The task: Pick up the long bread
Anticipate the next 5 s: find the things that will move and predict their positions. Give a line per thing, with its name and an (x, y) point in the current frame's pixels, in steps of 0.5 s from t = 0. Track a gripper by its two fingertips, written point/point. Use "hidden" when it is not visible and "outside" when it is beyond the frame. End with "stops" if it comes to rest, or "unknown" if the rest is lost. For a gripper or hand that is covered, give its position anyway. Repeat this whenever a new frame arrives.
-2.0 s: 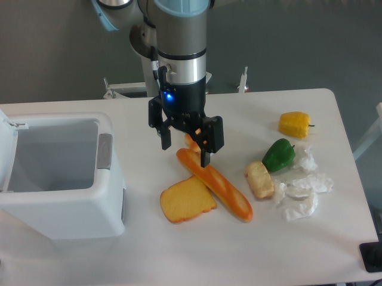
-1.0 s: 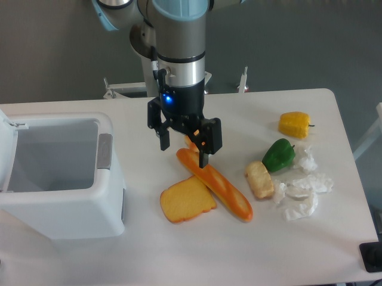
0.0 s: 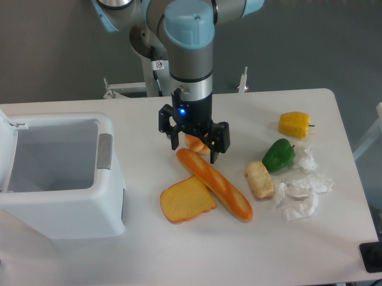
gripper: (212, 160)/(177, 147) (219, 147)/(183, 139) (219, 142)/(185, 141) (216, 149)/(184, 149) (215, 153)/(183, 154) (219, 162)/(187, 163) (240, 177)/(210, 184) (251, 186)/(222, 195) (256, 192)/(229, 202) (260, 194)/(233, 207) (255, 198)/(229, 211)

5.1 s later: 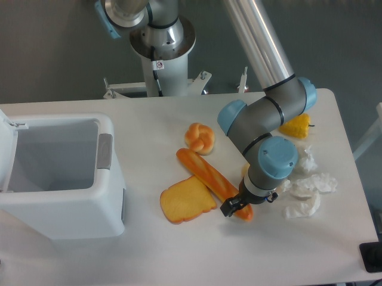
long orange baguette: (215, 185) (215, 185) (215, 185) (215, 184) (212, 184) (203, 178) (194, 173) (182, 167) (171, 166) (168, 165) (167, 164)
gripper: (255, 199)/(229, 213) (255, 200)/(229, 213) (251, 203)/(232, 213) (243, 207)/(239, 209) (240, 208)/(237, 209) (242, 202)/(239, 203) (212, 189)/(208, 190) (180, 180)/(176, 179) (163, 181)/(159, 179) stops

